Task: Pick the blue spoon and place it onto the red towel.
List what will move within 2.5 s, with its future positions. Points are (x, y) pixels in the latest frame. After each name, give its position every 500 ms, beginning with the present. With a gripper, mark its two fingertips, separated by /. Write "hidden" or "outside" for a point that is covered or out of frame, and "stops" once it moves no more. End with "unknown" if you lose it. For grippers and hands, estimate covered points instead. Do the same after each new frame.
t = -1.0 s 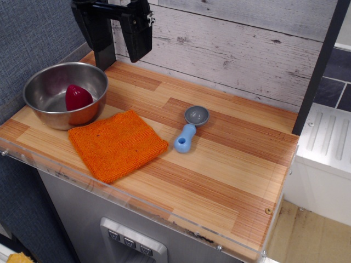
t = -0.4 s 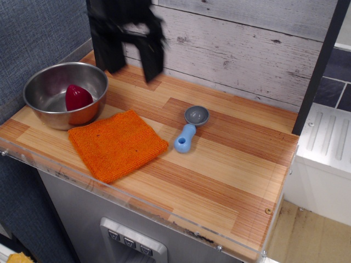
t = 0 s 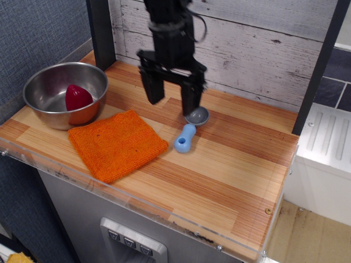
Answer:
blue spoon with gray scoop: (191, 128) (192, 128) (190, 114) (184, 78) (138, 90) (94, 109)
black robot gripper: (156, 102)/(190, 114) (172, 118)/(203, 131) (178, 115)/(199, 124) (173, 84)/(189, 91) (127, 95)/(142, 102) (82, 112)/(98, 119)

